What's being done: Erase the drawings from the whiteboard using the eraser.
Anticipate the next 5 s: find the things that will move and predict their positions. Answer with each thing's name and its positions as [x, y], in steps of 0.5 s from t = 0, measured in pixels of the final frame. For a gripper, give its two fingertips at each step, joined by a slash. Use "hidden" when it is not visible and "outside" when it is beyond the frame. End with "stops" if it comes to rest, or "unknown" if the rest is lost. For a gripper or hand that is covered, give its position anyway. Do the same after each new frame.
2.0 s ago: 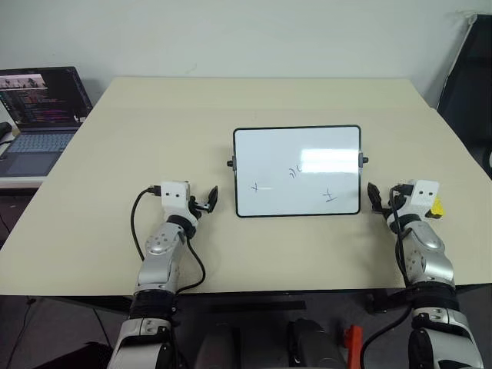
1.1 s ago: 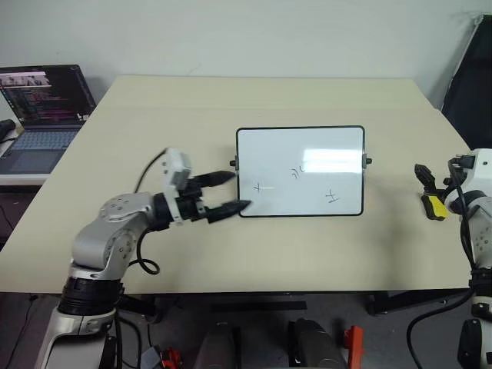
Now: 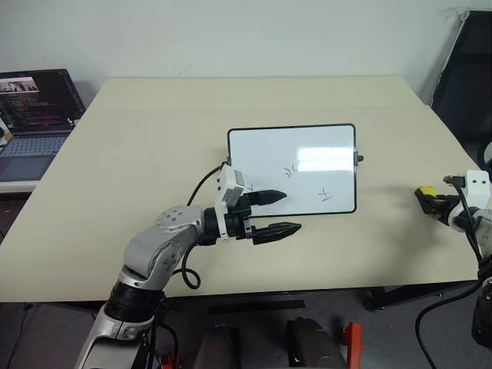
yellow and black eraser: [427, 201] [384, 128] [304, 158] [269, 188] [321, 192] [372, 195] [409, 188] [408, 194] [333, 148] [301, 165] [303, 156]
left gripper: [288, 195]/[301, 225] [244, 186]/[261, 213] [222, 193]/[241, 218] [208, 195]/[229, 220] [209, 188]/[229, 214] [210, 181]/[228, 208] [211, 177]/[230, 205] [215, 178]/[232, 206] [224, 184]/[241, 212] [228, 189]/[244, 217] [229, 187]/[245, 215]
right gripper: [417, 193]/[435, 193] [367, 128]/[391, 123] [293, 160]/[308, 150] [262, 191]/[270, 179] [310, 194]/[323, 183] [359, 197]/[376, 188] [394, 191]/[413, 182] [393, 197]/[412, 188] [318, 149]/[337, 140] [293, 168]/[304, 156] [296, 158]/[308, 147]

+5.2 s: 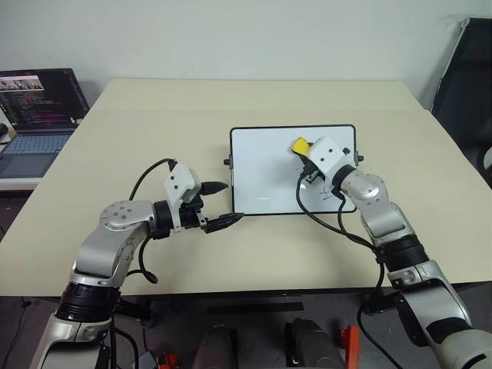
yellow and black eraser: [304, 151] [303, 157] [301, 162] [303, 170] [314, 169] [348, 172] [386, 176] [404, 178] [396, 179] [369, 177] [335, 191]
left gripper: [229, 186]/[245, 214] [232, 187]/[248, 215] [236, 188]/[251, 216] [236, 188]/[251, 216] [232, 184]/[247, 213] [226, 179]/[242, 208] [220, 175]/[235, 204] [218, 172]/[233, 202] [218, 173]/[233, 202] [222, 174]/[237, 203] [227, 176]/[241, 205]
right gripper: [297, 154]/[310, 143] [295, 160]/[307, 149] [294, 166]/[305, 154] [296, 173]/[307, 161] [304, 173]/[316, 161] [336, 175]/[351, 164] [372, 178]/[390, 168] [388, 179]/[408, 170] [380, 180]/[400, 170] [354, 178]/[373, 169] [323, 192]/[338, 182]

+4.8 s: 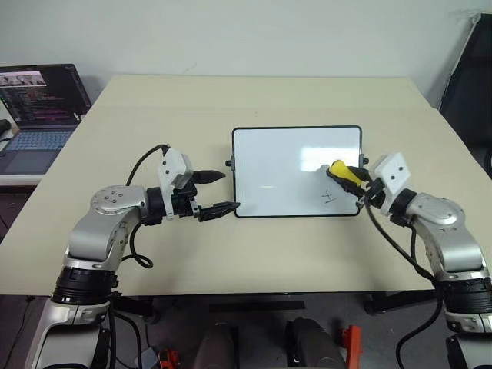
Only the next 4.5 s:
yellow and black eraser: [344, 175] [324, 209] [348, 187] [325, 214] [334, 202] [344, 178] [390, 149] [437, 120] [425, 166] [415, 193]
left gripper: [226, 175]/[241, 204] [228, 178]/[241, 206] [227, 178]/[241, 207] [227, 175]/[241, 203] [228, 176]/[241, 204] [228, 177]/[242, 205] [244, 183]/[257, 213] [260, 190]/[272, 221] [287, 197]/[298, 230] [299, 200]/[311, 234]
right gripper: [330, 175]/[347, 166] [316, 213]/[327, 200] [341, 191]/[353, 178] [317, 219]/[328, 206] [327, 207]/[339, 194] [337, 181]/[350, 170] [381, 151]/[399, 144] [425, 120]/[448, 118] [416, 166]/[435, 162] [403, 188]/[427, 184]

